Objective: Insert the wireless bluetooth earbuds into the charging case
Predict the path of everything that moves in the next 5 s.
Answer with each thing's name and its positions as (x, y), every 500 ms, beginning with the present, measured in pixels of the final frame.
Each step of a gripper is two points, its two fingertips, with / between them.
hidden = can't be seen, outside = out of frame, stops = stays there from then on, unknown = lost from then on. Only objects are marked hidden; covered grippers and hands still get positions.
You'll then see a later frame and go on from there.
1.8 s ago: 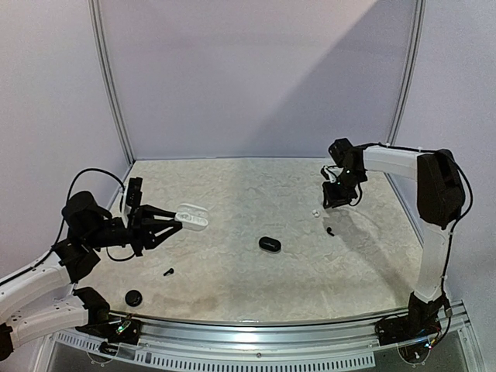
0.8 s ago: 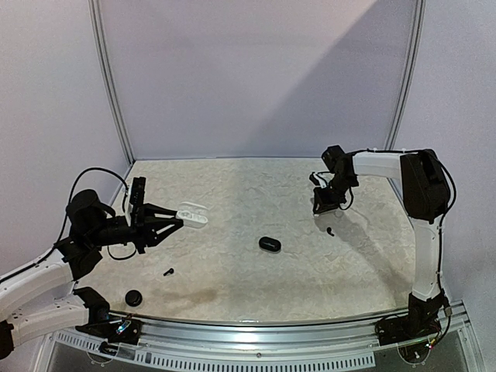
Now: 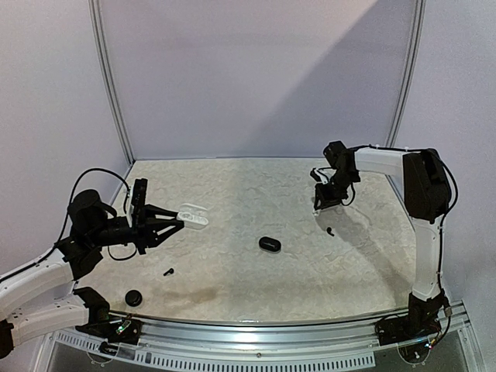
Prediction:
white charging case: (193, 217) (193, 218) (193, 218) (193, 218) (192, 217) (189, 212) (186, 210) (185, 210) (184, 208) (185, 206) (185, 200)
white earbud: (315, 213) (315, 213) (314, 213) (313, 212) (303, 210) (249, 196) (197, 188) (188, 202) (191, 211) (191, 209) (194, 204)
robot's left gripper: (181, 217)/(182, 223) (181, 218)/(182, 224) (181, 218)/(182, 224) (181, 218)/(182, 224) (181, 217)/(182, 223) (178, 208)/(177, 216) (174, 208)/(172, 218) (173, 208)/(171, 218) (173, 206)/(171, 215) (174, 204)/(172, 213) (174, 199)/(172, 208)
robot's right gripper: (316, 207)/(322, 207) (318, 207)/(322, 207) (315, 209)/(320, 208) (313, 208)/(315, 208) (313, 209)/(314, 209) (261, 170)/(262, 169) (195, 184)/(195, 182) (188, 202)/(189, 200) (192, 211)/(192, 209) (192, 209)/(193, 205) (193, 215)/(195, 198)

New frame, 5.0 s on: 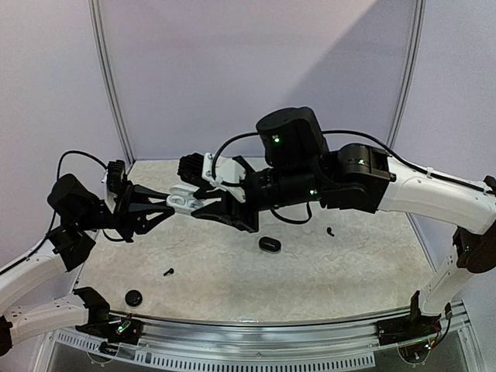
white charging case: (185, 200) (187, 204) (188, 208) (188, 206) (194, 198) (241, 193) (297, 205) (296, 212) stops
robot's left gripper: (174, 199)/(173, 208) (176, 203)/(176, 213) (177, 203)/(177, 212) (176, 201)/(176, 210) (175, 201)/(175, 209) (166, 179)/(179, 201) (155, 195)/(175, 203) (152, 196)/(173, 202) (161, 211)/(170, 242) (140, 282)/(120, 306) (142, 290)/(128, 307)
robot's right gripper: (193, 214)/(195, 197) (196, 138)/(208, 125) (184, 201)/(191, 187) (192, 209)/(208, 175) (189, 215)/(192, 208) (264, 183)/(270, 182) (294, 215)/(299, 217) (292, 209)/(304, 215) (299, 183)/(322, 185) (274, 205)/(299, 196) (276, 212)/(302, 203)

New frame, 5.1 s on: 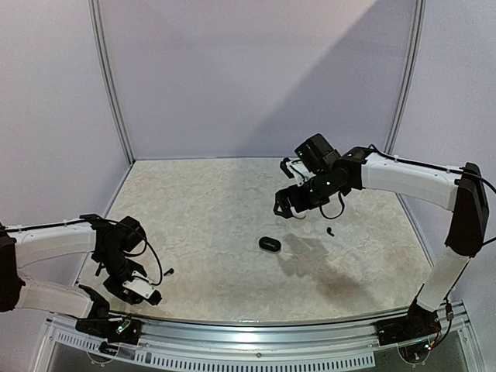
round black charging case: (133, 298) (148, 269) (162, 241) (171, 225) (173, 222) (185, 208) (203, 185) (191, 160) (180, 160) (179, 168) (183, 195)
robot's left gripper: (141, 291)/(130, 305) (145, 283)/(135, 297) (171, 232)/(165, 251) (177, 217)/(174, 237) (178, 215)/(175, 235) (178, 204)/(175, 241) (170, 195)/(172, 217) (179, 166)/(173, 181) (176, 164)/(174, 169) (176, 165)/(174, 169) (178, 196)/(177, 203)
robot's right gripper: (275, 211)/(302, 203) (274, 210)/(301, 203) (194, 207)/(215, 207) (172, 216)/(184, 217) (174, 223)/(181, 224) (175, 224)/(180, 225) (205, 189)/(209, 187) (189, 169)/(193, 163) (185, 166)/(188, 161) (182, 167)/(185, 161) (191, 207)/(202, 185)

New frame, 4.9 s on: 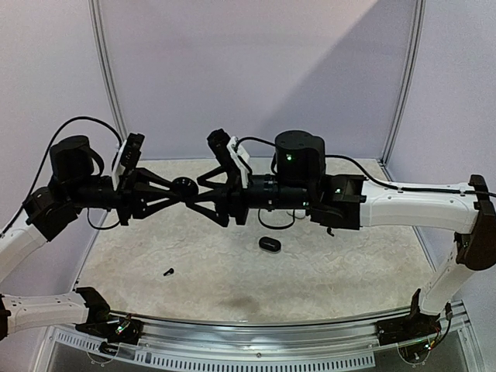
round black charging case: (184, 189) (181, 221) (180, 226) (184, 218) (192, 206) (186, 184) (182, 179) (182, 180) (184, 181) (189, 192) (190, 196)
robot's left gripper: (179, 190)/(178, 196) (174, 220)/(173, 229) (173, 222)/(172, 230) (172, 222)/(172, 231) (168, 214)/(164, 248) (184, 184)/(178, 206) (185, 183)/(183, 190) (186, 183)/(183, 194) (187, 185)/(185, 192) (191, 196)/(191, 203) (190, 200)/(190, 207)
robot's right gripper: (186, 203)/(198, 181) (195, 204)/(203, 180) (184, 224)/(190, 205) (180, 228)/(182, 221) (192, 217)/(194, 210) (192, 179)/(194, 172) (188, 182)/(190, 176) (188, 181)/(190, 174) (187, 186)/(192, 170) (184, 181)/(188, 172) (185, 201)/(188, 192)

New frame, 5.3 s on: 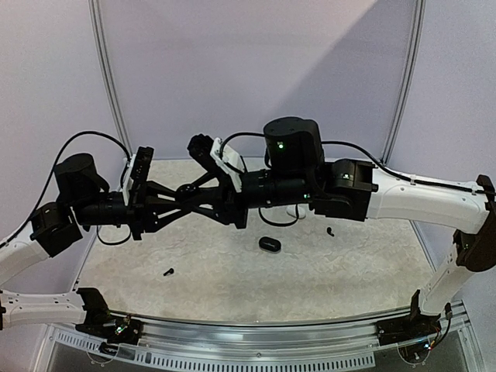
round black charging case: (189, 197) (189, 201) (188, 209) (189, 218) (190, 223) (189, 226) (190, 227) (191, 225) stops
robot's left gripper: (189, 199)/(190, 206) (189, 202)/(190, 209) (188, 208)/(189, 216) (188, 220)/(188, 228) (188, 222)/(188, 231) (188, 226)/(187, 235) (187, 231)/(186, 240) (190, 230)/(189, 238) stops
robot's right gripper: (183, 208)/(187, 192) (183, 216)/(187, 197) (185, 222)/(189, 203) (182, 229)/(185, 207) (182, 232)/(189, 205) (187, 226)/(194, 205) (190, 216)/(197, 197) (192, 209)/(201, 192) (259, 157)/(275, 153) (273, 193)/(290, 189) (196, 199)/(204, 181)

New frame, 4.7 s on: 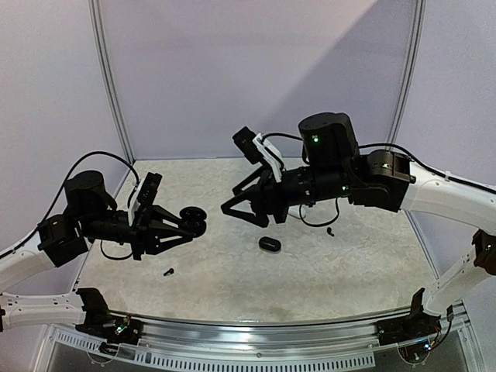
round black charging case: (193, 222) (193, 222) (193, 222) (191, 222) (194, 217) (194, 216) (195, 219) (195, 227) stops
robot's left gripper: (192, 229)/(191, 236) (192, 229)/(191, 236) (192, 228)/(191, 235) (192, 223)/(191, 237) (194, 217)/(192, 234) (195, 222)/(194, 228) (195, 225)/(194, 232) (195, 230)/(194, 239) (197, 238)/(196, 246) stops
robot's right gripper: (224, 207)/(235, 190) (190, 213)/(197, 198) (190, 216)/(193, 209) (191, 214)/(192, 209) (192, 210)/(193, 205) (192, 208)/(193, 203) (194, 208)/(196, 198) (194, 212)/(199, 197) (227, 169)/(242, 164) (313, 208)/(332, 204) (320, 228)/(331, 217)

